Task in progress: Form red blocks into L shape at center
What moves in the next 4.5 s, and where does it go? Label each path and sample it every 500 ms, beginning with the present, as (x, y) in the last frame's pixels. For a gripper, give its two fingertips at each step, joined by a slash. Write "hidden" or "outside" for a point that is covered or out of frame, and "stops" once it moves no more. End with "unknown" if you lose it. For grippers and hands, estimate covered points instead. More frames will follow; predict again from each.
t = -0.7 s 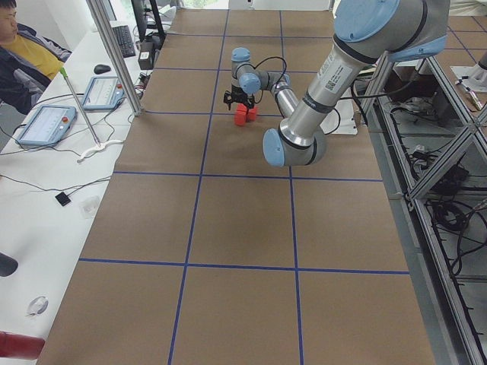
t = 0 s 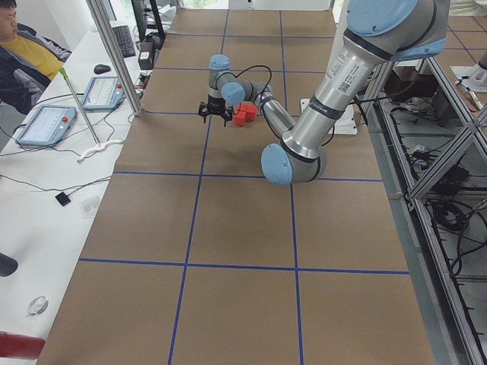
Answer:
robot's left gripper: (205, 124)/(223, 127) (177, 176)/(199, 173) (177, 242)/(198, 226) (190, 270)/(205, 246) (203, 273)/(212, 246) (206, 274)/(213, 246) (207, 274)/(215, 246) stops

